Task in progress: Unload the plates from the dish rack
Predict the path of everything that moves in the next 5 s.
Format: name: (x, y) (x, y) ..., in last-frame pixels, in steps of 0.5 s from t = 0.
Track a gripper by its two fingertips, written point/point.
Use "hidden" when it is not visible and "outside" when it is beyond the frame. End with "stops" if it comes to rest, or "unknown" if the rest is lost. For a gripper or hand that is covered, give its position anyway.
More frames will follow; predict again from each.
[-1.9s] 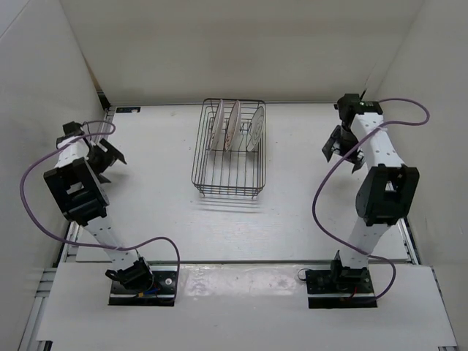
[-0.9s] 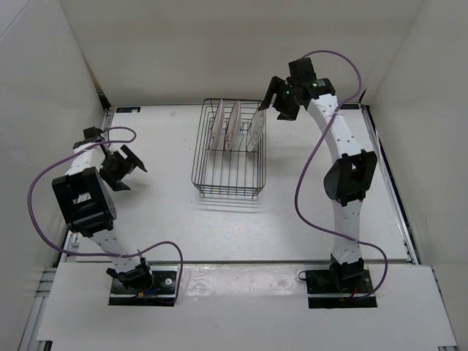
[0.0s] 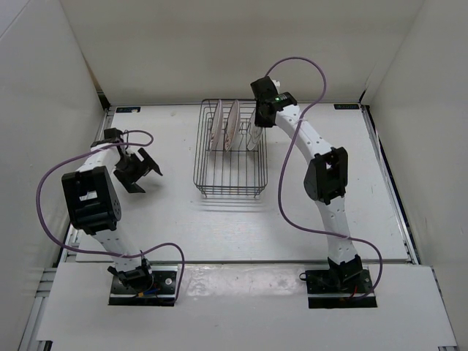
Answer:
white plate with dark rim: (255, 128) (281, 105) (318, 149) (333, 187) (328, 178) (326, 174) (325, 181) (325, 187) stops
robot's left gripper: (145, 191)/(161, 175) (146, 191)/(161, 174) (147, 190)/(162, 174) (150, 200)/(165, 184) (150, 207)/(164, 189) (150, 172)/(157, 152) (144, 148)/(143, 128) (125, 141)/(143, 127) (165, 125)/(187, 125) (200, 97)/(217, 93) (223, 114)/(239, 114)
robot's right gripper: (262, 125)/(262, 125) (269, 108)/(269, 108) (355, 150)/(355, 150) (343, 193)/(343, 193) (336, 185)/(337, 186) (336, 181)/(338, 185) (330, 198)/(336, 207) (339, 203)/(351, 216) (337, 204)/(349, 216) (334, 204)/(346, 216) (333, 203)/(344, 215)

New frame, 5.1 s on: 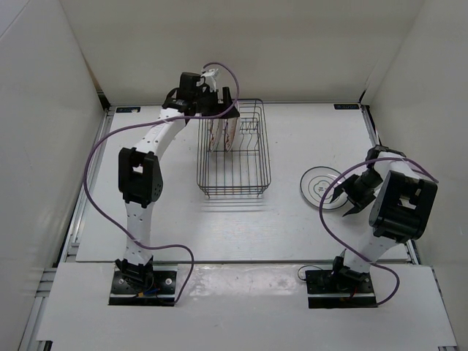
orange sunburst plate: (216, 125) (216, 125) (216, 125) (216, 125) (216, 125) (216, 125) (215, 119) (209, 85) (171, 106) (160, 146) (161, 154)
robot's left gripper: (222, 115)/(239, 115) (221, 116)/(235, 115) (221, 114)/(233, 112) (211, 111)/(223, 107) (215, 111)/(224, 109) (220, 119)/(226, 118) (221, 120)/(224, 120) (208, 81)/(209, 81) (173, 91)/(174, 91) (171, 141)/(172, 142) (175, 154)/(183, 154)
robot's right gripper: (332, 203)/(343, 215) (331, 203)/(342, 215) (330, 206)/(340, 218) (329, 207)/(339, 219) (329, 209)/(339, 221) (329, 209)/(338, 222) (327, 210)/(336, 223) (327, 209)/(334, 221) stops

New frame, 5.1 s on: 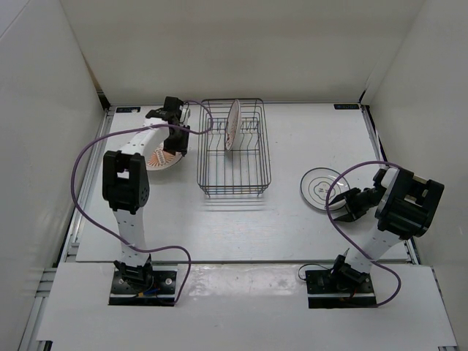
orange sunburst plate: (233, 125) (233, 125) (233, 125) (233, 125) (233, 125) (232, 125) (232, 123) (229, 113) (202, 94) (169, 119) (159, 156)
robot's left gripper: (175, 154)/(184, 155) (169, 133)/(191, 133) (224, 78)/(241, 79) (246, 113)/(258, 115) (242, 106)/(256, 108) (229, 123)/(243, 124) (237, 127)/(241, 127) (232, 109)/(233, 109) (225, 71)/(226, 71) (174, 110)/(175, 110) (170, 144)/(172, 144)

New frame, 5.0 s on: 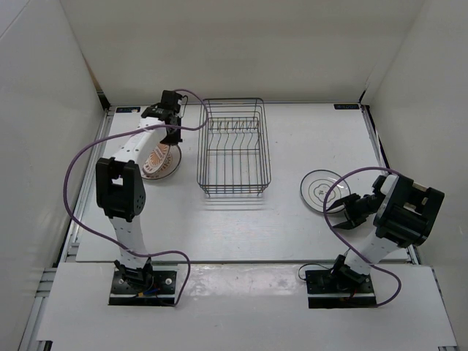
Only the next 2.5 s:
robot's left gripper: (170, 144)/(172, 144) (160, 145)/(182, 142) (144, 157)/(162, 145) (143, 176)/(162, 165) (132, 202)/(153, 192) (136, 201)/(157, 195)
robot's right gripper: (325, 213)/(331, 227) (326, 212)/(332, 226) (348, 155)/(357, 175) (345, 153)/(358, 173) (337, 150)/(352, 168) (333, 153)/(349, 170)

